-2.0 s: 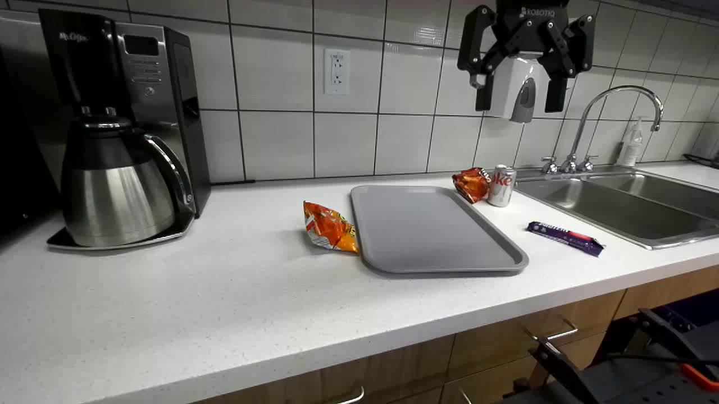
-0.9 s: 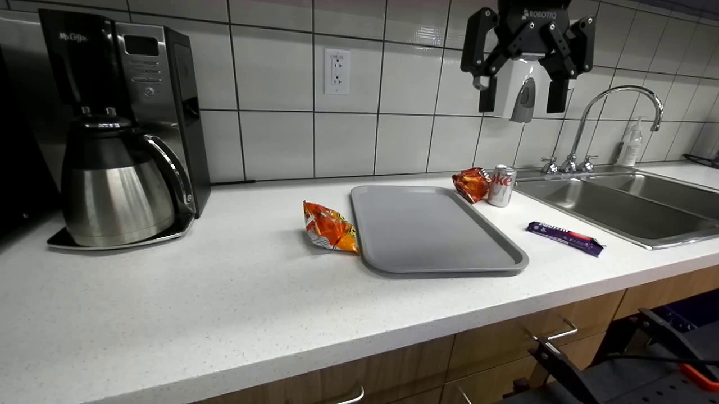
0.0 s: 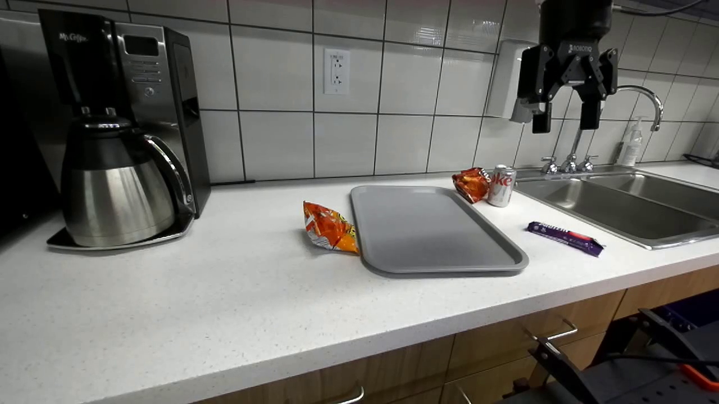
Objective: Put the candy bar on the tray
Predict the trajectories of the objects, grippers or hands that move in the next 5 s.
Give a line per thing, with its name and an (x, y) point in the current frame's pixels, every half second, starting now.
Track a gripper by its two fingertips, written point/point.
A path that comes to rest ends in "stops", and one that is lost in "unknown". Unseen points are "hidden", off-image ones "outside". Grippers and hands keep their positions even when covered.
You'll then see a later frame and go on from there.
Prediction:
gripper: (585, 129)/(544, 133) (577, 148)/(541, 151) (566, 165)/(535, 168) (557, 175)/(529, 180) (560, 184)/(534, 189) (574, 187)/(549, 195) (579, 191)/(554, 199) (579, 193)/(554, 201) (573, 202)/(550, 211) (571, 216)/(551, 227) (573, 223)/(553, 234)

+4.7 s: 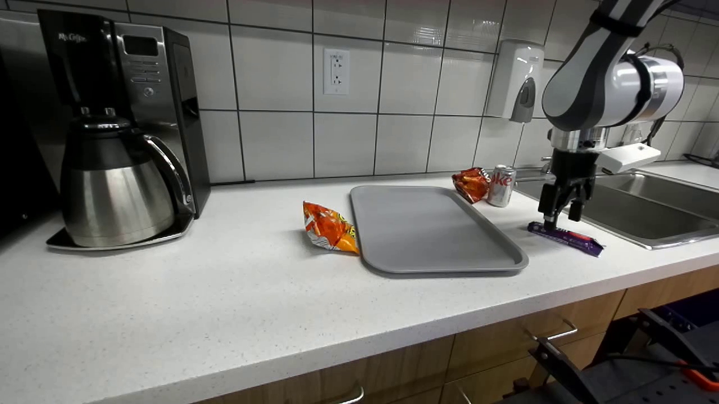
purple candy bar: (565, 238) (565, 238) (565, 238) (565, 237) (561, 228) (548, 215) (530, 209) (517, 208) (501, 209) (485, 211) (468, 218)
gripper: (572, 220)/(551, 231) (574, 224)/(554, 235) (573, 226)/(554, 236) (567, 234)/(560, 238) (566, 229)/(561, 232) (550, 212)/(545, 215) (532, 207)/(528, 209) (519, 206)/(514, 208) (503, 207)/(499, 210) (487, 209)/(483, 211) (470, 216)/(465, 218)

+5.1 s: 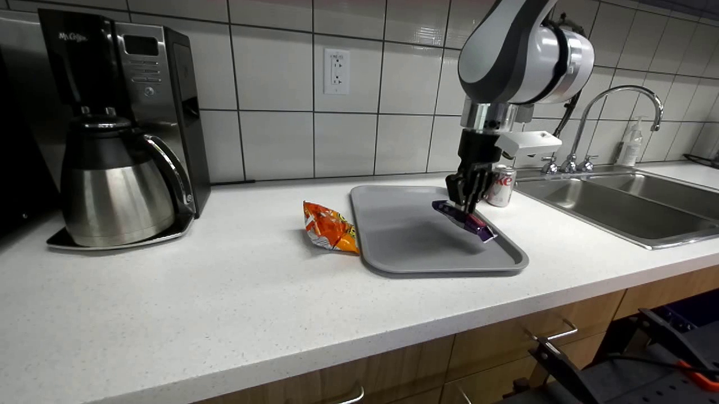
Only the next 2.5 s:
purple candy bar: (464, 220) (457, 229) stops
gripper: (466, 218)/(460, 221) (459, 227)/(454, 229) (466, 224)/(450, 230) (493, 206)/(469, 214) (522, 189)/(498, 197) (549, 181)/(526, 188)

